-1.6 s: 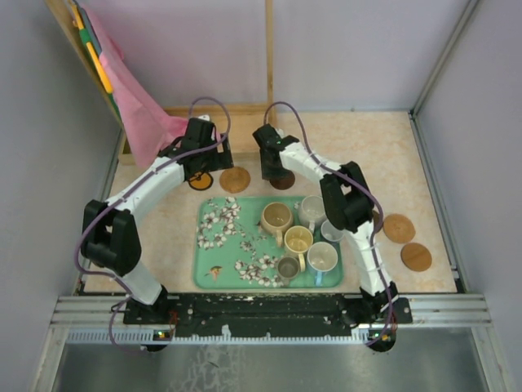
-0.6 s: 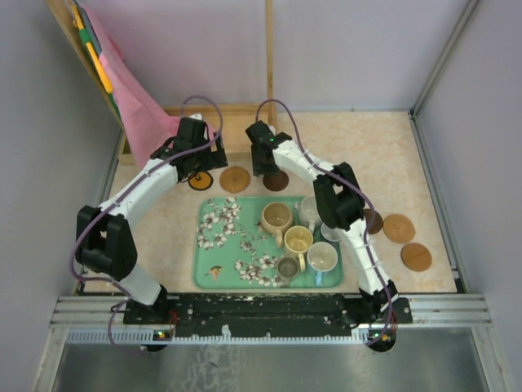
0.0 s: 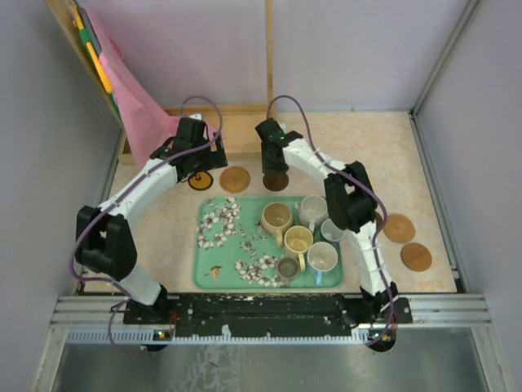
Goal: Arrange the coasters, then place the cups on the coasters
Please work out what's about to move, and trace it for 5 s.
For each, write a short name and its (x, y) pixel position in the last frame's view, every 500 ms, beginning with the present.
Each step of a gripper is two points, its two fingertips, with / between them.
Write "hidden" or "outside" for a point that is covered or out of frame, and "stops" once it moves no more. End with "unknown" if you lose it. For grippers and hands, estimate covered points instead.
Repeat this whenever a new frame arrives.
dark brown coaster: (369, 221) (369, 221) (369, 221) (369, 221) (364, 216) (357, 206) (329, 184) (316, 176) (315, 176) stops
robot's left gripper: (198, 167)/(224, 161) (203, 168)/(228, 162) (208, 170)/(233, 165) (210, 171)/(236, 166) (209, 170)/(234, 165) (207, 170)/(233, 165) stops
robot's right gripper: (268, 172)/(276, 172) (318, 167)/(327, 169) (352, 208)/(360, 211) (359, 218)/(366, 222) (360, 208)/(366, 212) (344, 193)/(351, 196) (316, 173)/(323, 175) (302, 166)/(309, 169) (299, 168)/(306, 170) (294, 171)/(301, 173) (311, 166)/(318, 169)

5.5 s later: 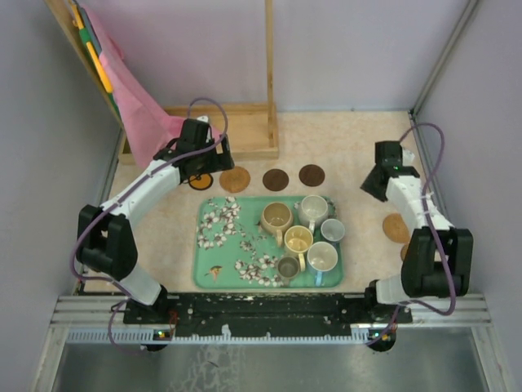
light wooden coaster: (399, 229) (399, 229) (399, 229) (394, 219) (367, 194) (352, 178) (349, 175) (348, 175) (347, 179) stops
robot's right gripper: (368, 190)/(375, 195) (397, 220)/(403, 227) (395, 226)/(400, 232) (389, 218)/(395, 223) (362, 193)/(368, 197) (347, 178)/(353, 181) (343, 175)/(349, 178) (342, 176)/(348, 179) (341, 178)/(347, 181) (350, 173)/(356, 176) (386, 198)/(391, 203)

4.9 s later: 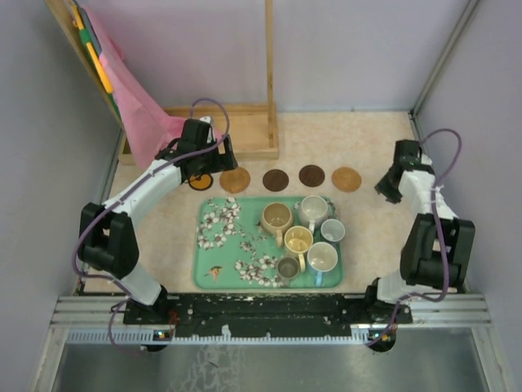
light wooden coaster: hidden (416, 257) (416, 257) (416, 257) (416, 257) (410, 248) (403, 236) (400, 231) stops
robot's right gripper: (381, 193)/(387, 198) (406, 225)/(411, 232) (412, 238)/(416, 246) (407, 241)/(411, 248) (407, 241)/(410, 248) (402, 236)/(407, 243) (391, 219)/(395, 225) (387, 199)/(392, 205) (397, 204)/(403, 210) (392, 224)/(399, 230) (397, 227)/(403, 233)

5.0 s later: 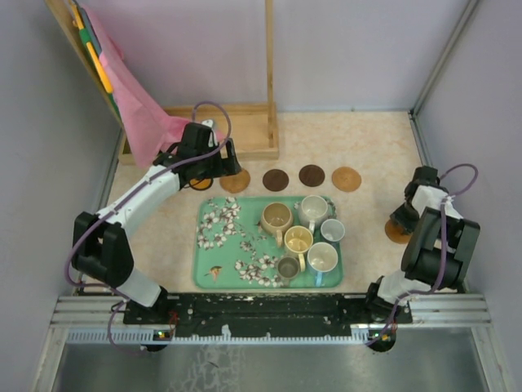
light wooden coaster: (400, 230) (400, 229) (398, 219) (390, 205) (384, 191) (383, 185) (382, 178) stops
robot's right gripper: (397, 227)/(403, 233) (398, 221)/(404, 227) (393, 211)/(399, 216) (386, 197)/(392, 202) (379, 184)/(385, 188) (377, 174)/(384, 177) (377, 169)/(383, 172) (366, 166)/(373, 170) (370, 165)/(377, 169) (374, 168)/(381, 172) (374, 174)/(380, 178)

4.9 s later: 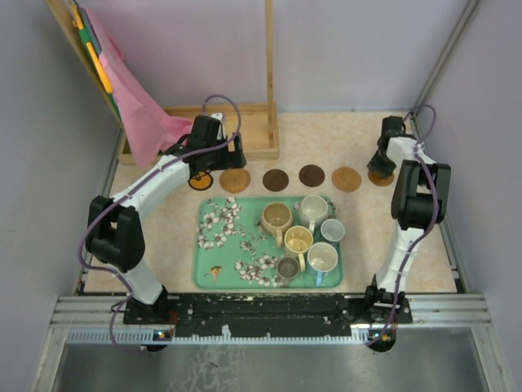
robot's left gripper: (220, 165)/(245, 162) (221, 165)/(246, 163) (222, 165)/(247, 162) (221, 165)/(247, 162) (221, 165)/(247, 162) (229, 161)/(254, 157) (228, 161)/(253, 159) (225, 167)/(250, 167) (234, 174)/(258, 176) (251, 171)/(273, 177) (265, 175)/(283, 182)
robot's right gripper: (374, 174)/(380, 178) (375, 178)/(381, 182) (375, 182)/(381, 186) (374, 164)/(381, 168) (353, 166)/(361, 169) (355, 162)/(362, 166) (356, 162)/(363, 165) (356, 165)/(364, 169) (354, 172)/(361, 175) (353, 173)/(360, 176) (352, 177)/(359, 180)

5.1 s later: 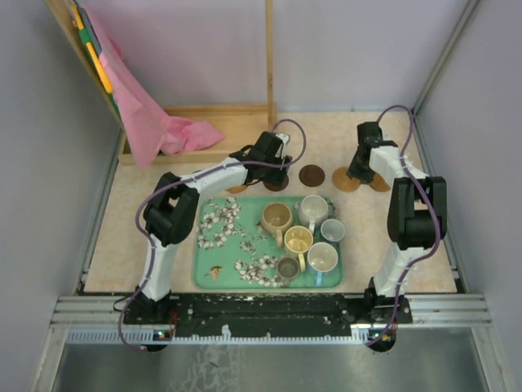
robot's left gripper: (268, 176)/(284, 182) (271, 179)/(288, 185) (273, 173)/(290, 180) (272, 170)/(289, 176) (271, 167)/(287, 173) (273, 168)/(289, 174) (278, 170)/(294, 177) (281, 171)/(297, 178) (280, 171)/(297, 179) (275, 160)/(295, 167) (251, 133)/(273, 136)

